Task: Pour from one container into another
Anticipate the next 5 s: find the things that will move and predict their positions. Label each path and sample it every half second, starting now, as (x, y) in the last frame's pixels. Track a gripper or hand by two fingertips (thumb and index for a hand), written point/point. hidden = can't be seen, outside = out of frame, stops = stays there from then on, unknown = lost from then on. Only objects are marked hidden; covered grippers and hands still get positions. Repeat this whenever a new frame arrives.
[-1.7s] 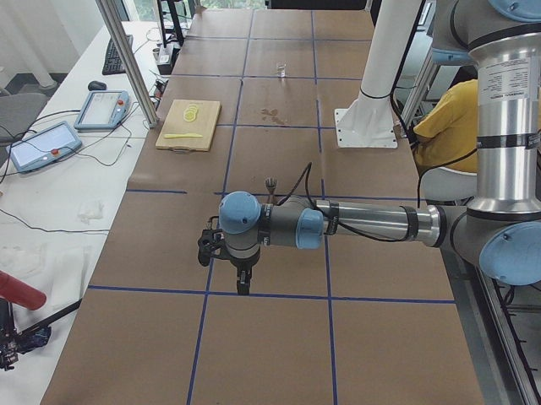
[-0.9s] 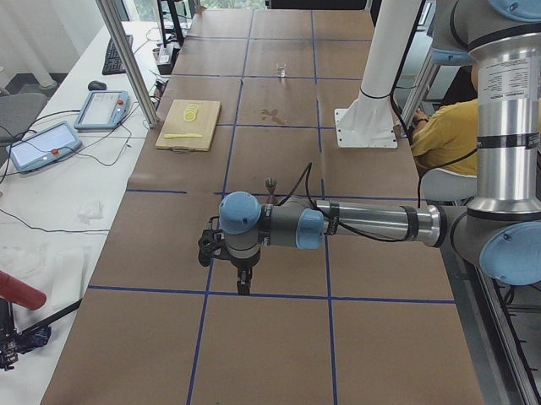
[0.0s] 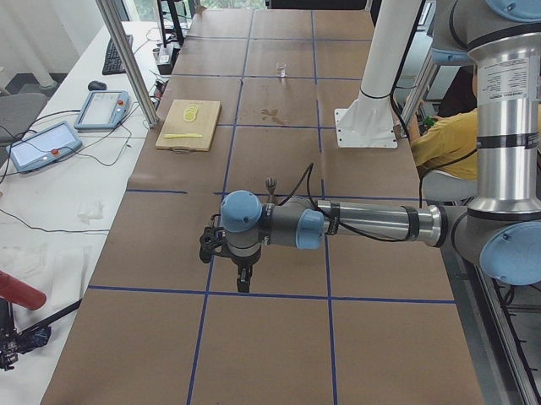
hand on the left: outside outside (433, 85)/(432, 80) outside outside outside outside outside outside (429, 111)/(426, 107) (431, 112)/(427, 108)
robot's left gripper: (246, 286)/(250, 256) (243, 274)/(249, 244) (239, 256)/(248, 229) (239, 219)/(250, 196) (254, 190)/(259, 167) (276, 196)/(280, 173) (290, 198)/(292, 177) (289, 201)/(289, 179) (286, 200)/(287, 179) (283, 198)/(285, 180) (281, 201)/(283, 184)

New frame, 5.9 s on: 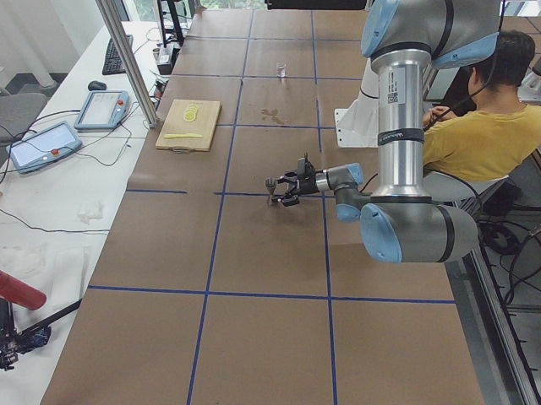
metal jigger: (270, 192) (270, 192) (270, 192) (270, 192) (270, 192) (270, 190) (269, 188) (268, 185) (264, 170) (259, 158) (255, 147)
robot's left gripper: (272, 200)/(274, 183) (268, 199)/(270, 183) (265, 200)/(267, 185) (265, 201)/(267, 186) (265, 201)/(266, 188) (264, 201)/(266, 189) (264, 198)/(265, 193) (264, 190)/(264, 186) (259, 175)/(261, 171) (255, 153)/(257, 149) (251, 144)/(253, 140)
robot's right gripper: (270, 12)/(268, 6) (270, 12)/(268, 6) (270, 12)/(268, 6) (270, 12)/(267, 6) (270, 12)/(267, 6) (270, 12)/(267, 6) (270, 12)/(267, 6) (270, 11)/(267, 6) (268, 10)/(265, 5) (262, 13)/(260, 8) (259, 30)/(257, 26)

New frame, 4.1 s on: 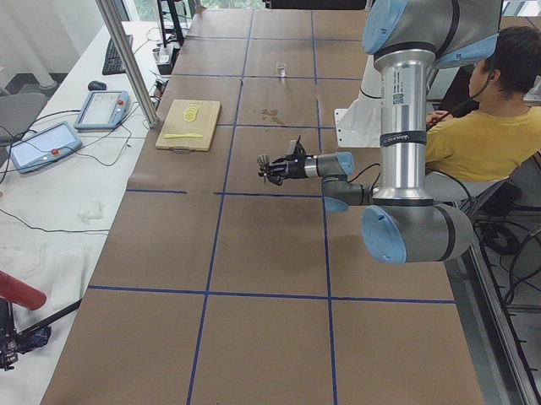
metal jigger: (264, 169) (259, 157) (254, 145) (251, 139) stops
robot's left gripper: (259, 173)/(260, 169) (255, 151)/(256, 148) (251, 143)/(253, 140) (244, 142)/(246, 139) stops
robot's right gripper: (268, 10)/(265, 5) (261, 15)/(259, 10) (259, 32)/(258, 27) (270, 41)/(271, 36) (277, 53)/(279, 46) (282, 59)/(286, 51) (283, 64)/(288, 56) (285, 68)/(291, 58) (285, 71)/(291, 61) stops

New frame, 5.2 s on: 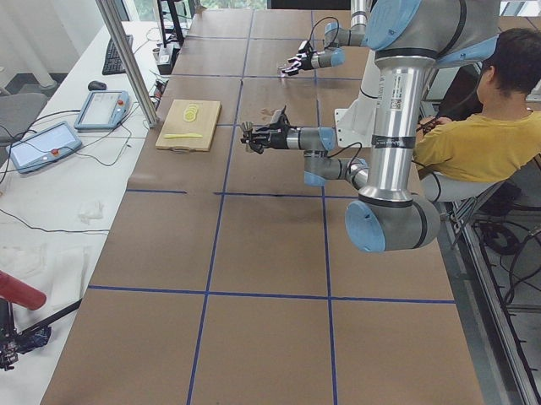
metal jigger: (247, 137) (247, 137) (247, 138) (247, 138) (247, 137) (247, 137) (247, 137) (247, 137) (247, 137) (249, 132) (252, 126)
small clear glass cup: (281, 71) (281, 71) (281, 71) (281, 71) (281, 71) (281, 71) (281, 70) (278, 68) (274, 66) (272, 65) (269, 63)
hand on the left: (429, 123)/(434, 119) (429, 122)/(434, 118) (429, 120)/(435, 117) (429, 119)/(435, 115) (429, 122)/(434, 119) (429, 126)/(433, 123) (428, 128)/(433, 124) (428, 120)/(431, 115) (427, 112)/(430, 106) outside outside
hand on the right: (434, 123)/(429, 121) (436, 122)/(430, 119) (437, 120)/(431, 117) (436, 120)/(430, 117) (432, 124)/(426, 122) (429, 127)/(423, 127) (426, 130)/(420, 132) stops
robot's right gripper: (282, 72)/(288, 63) (281, 74)/(287, 64) (280, 74)/(286, 64) (279, 76)/(285, 66) (277, 76)/(284, 67) (277, 75)/(282, 67) (277, 74)/(280, 68) (274, 71)/(278, 66) (270, 69)/(273, 63) (265, 70)/(268, 65) (263, 67)/(266, 62)

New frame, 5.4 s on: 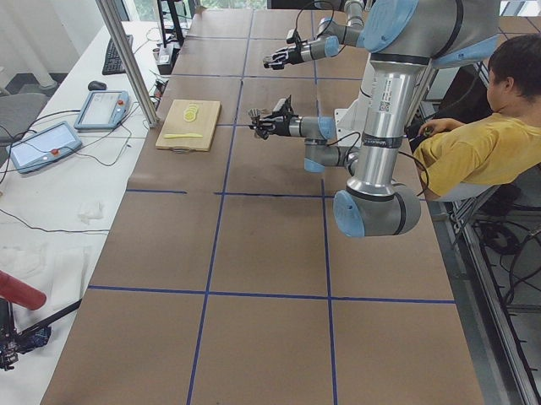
metal jigger: (254, 122) (265, 113) (275, 104) (284, 96) (284, 93) (284, 91) (283, 90) (281, 90) stops
small clear glass cup: (267, 62) (271, 60) (275, 58) (278, 57) stops
hand on the right: (425, 131)/(419, 132) (425, 131)/(419, 132) (425, 132)/(418, 132) (424, 132)/(418, 131) (424, 129)/(419, 127) (424, 126)/(420, 122) stops
robot's left gripper: (250, 127)/(252, 124) (265, 118)/(268, 116) (278, 102)/(282, 100) (281, 100)/(285, 98) (281, 98)/(285, 96) (283, 94)/(287, 93) (280, 92)/(284, 91) (277, 91)/(282, 90) stops
robot's right gripper: (263, 65)/(265, 60) (264, 64)/(265, 58) (268, 62)/(268, 56) (274, 60)/(274, 53) (276, 60)/(275, 52) (276, 61)/(275, 52) (277, 60)/(276, 52) (278, 63)/(276, 54) stops

